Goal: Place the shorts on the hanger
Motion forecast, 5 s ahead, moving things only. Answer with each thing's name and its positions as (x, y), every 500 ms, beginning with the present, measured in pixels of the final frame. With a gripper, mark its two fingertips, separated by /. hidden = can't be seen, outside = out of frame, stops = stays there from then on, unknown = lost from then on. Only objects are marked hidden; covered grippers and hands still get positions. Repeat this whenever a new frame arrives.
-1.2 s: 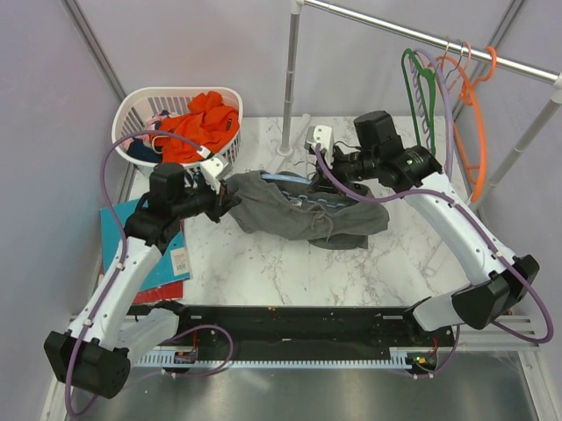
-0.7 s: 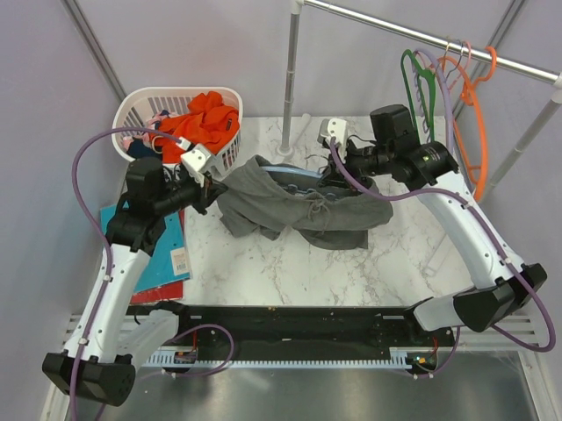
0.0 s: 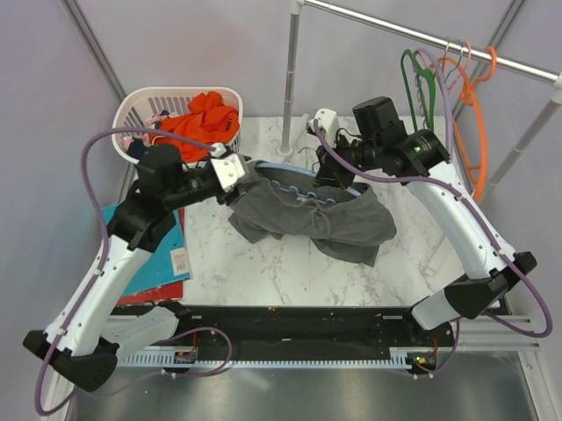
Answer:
grey shorts: (312, 213) (313, 224) (321, 235) (329, 245) (329, 249) (329, 247) (337, 227) (343, 182) (336, 134) (324, 118) (319, 119)
light blue hanger: (306, 179) (307, 193) (305, 193) (303, 193) (297, 205) (299, 200) (320, 164) (339, 107) (337, 57) (334, 39) (323, 37)
robot's left gripper: (252, 158)/(261, 180) (296, 163)/(299, 182) (296, 182)/(296, 182) (292, 178)/(292, 178) (295, 187)/(295, 187) (301, 187)/(301, 187) (254, 119)/(278, 153) (228, 119)/(259, 150) (227, 133)/(257, 164) (226, 138)/(256, 169) (220, 142)/(251, 171)
robot's right gripper: (316, 180)/(316, 180) (311, 191)/(311, 191) (319, 201)/(322, 196) (330, 215)/(340, 198) (319, 237)/(323, 224) (320, 241)/(321, 239) (333, 197)/(334, 196) (343, 129)/(345, 130) (321, 86)/(323, 86) (315, 66)/(317, 67) (303, 57)/(305, 58)

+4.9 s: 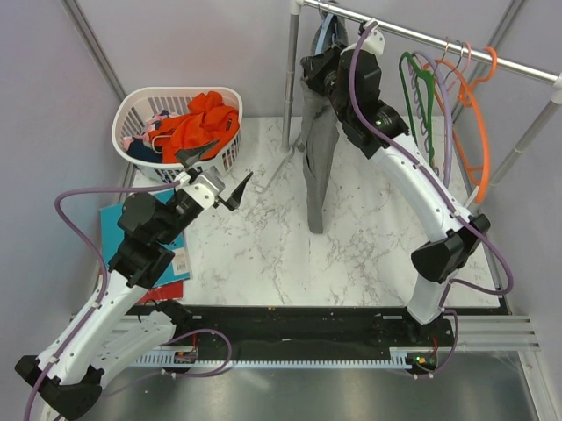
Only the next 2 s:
grey shorts: (321, 118) (313, 121) (304, 118) stops
light blue hanger: (326, 37) (315, 39) (309, 46) stops
robot's left gripper: (221, 141)/(252, 170) (220, 147)/(250, 175) (215, 156)/(246, 181) (190, 168)/(222, 185) (176, 215)/(206, 229)
robot's right gripper: (305, 59)/(307, 60) (294, 58)/(296, 59) (289, 43)/(317, 57) (320, 101)/(352, 99) (329, 208)/(354, 186)

